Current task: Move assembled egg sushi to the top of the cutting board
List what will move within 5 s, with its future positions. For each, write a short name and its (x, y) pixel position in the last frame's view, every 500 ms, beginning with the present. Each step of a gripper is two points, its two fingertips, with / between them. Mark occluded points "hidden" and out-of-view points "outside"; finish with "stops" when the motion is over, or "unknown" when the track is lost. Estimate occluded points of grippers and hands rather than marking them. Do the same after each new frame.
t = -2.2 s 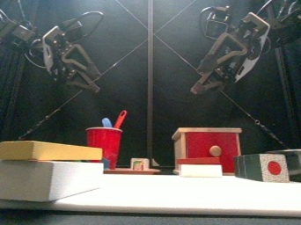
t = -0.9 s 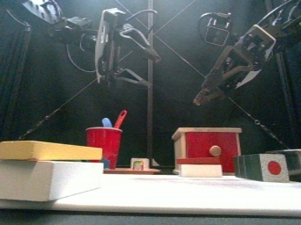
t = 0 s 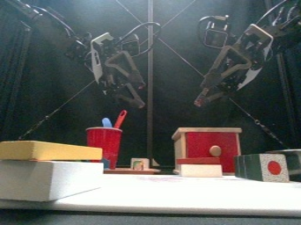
egg sushi with yellow top and white base: (48, 170) (48, 170) (48, 170) (48, 170) (48, 170) (48, 170) (48, 170) (48, 170) (48, 170) (47, 170) (40, 170)
left gripper: (142, 86)/(142, 106) (135, 93)/(136, 109) (134, 80)/(133, 105) (146, 68)/(145, 96) (129, 69)/(129, 100) (83, 74)/(87, 111) (97, 78)/(83, 122) (89, 108)/(61, 148) (82, 129)/(41, 158) (81, 141)/(37, 161) (73, 145)/(28, 160)
right gripper: (203, 87)/(197, 104) (203, 94)/(197, 109) (203, 94)/(197, 109) (205, 94)/(198, 109) (204, 93)/(198, 109) (200, 91)/(194, 110) (203, 100)/(196, 119) (213, 118)/(203, 131) (215, 132)/(206, 143) (224, 139)/(212, 151) (231, 147)/(217, 156)

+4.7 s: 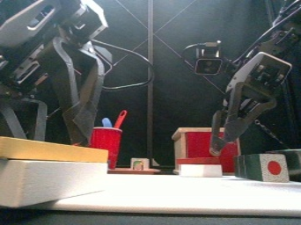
egg sushi with yellow top and white base: (47, 171) (37, 170) (34, 171) (34, 171) (37, 168) (59, 154) (105, 143) (124, 147) (127, 161) (130, 166) (131, 166)
left gripper: (80, 146)/(36, 162) (71, 142)/(24, 156) (73, 128)/(18, 142) (82, 150)/(23, 155) (70, 175)/(28, 164) (89, 162)/(51, 153) (115, 148)/(103, 144) (125, 151)/(123, 148) (126, 165)/(126, 161) (128, 171)/(129, 167) (129, 172)/(131, 168)
right gripper: (228, 142)/(214, 154) (233, 149)/(218, 157) (237, 151)/(220, 158) (247, 157)/(228, 164) (254, 159)/(232, 166) (253, 153)/(231, 161) (245, 129)/(225, 143) (241, 112)/(224, 131) (243, 96)/(227, 121) (245, 90)/(229, 117) (245, 90)/(229, 117)

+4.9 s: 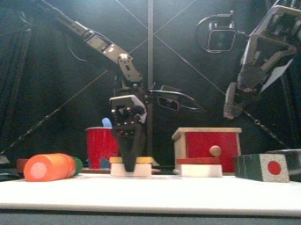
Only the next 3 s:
left gripper: (129, 172)/(131, 168) (130, 174)/(133, 168) (139, 155)/(140, 155) (159, 115)/(156, 126) (147, 88)/(145, 105) (131, 76)/(133, 94) (106, 73)/(112, 93)
right gripper: (245, 90)/(229, 117) (245, 90)/(229, 117) (245, 90)/(229, 117) (243, 87)/(227, 115) (235, 83)/(220, 111) (218, 76)/(208, 104) (202, 68)/(194, 95)

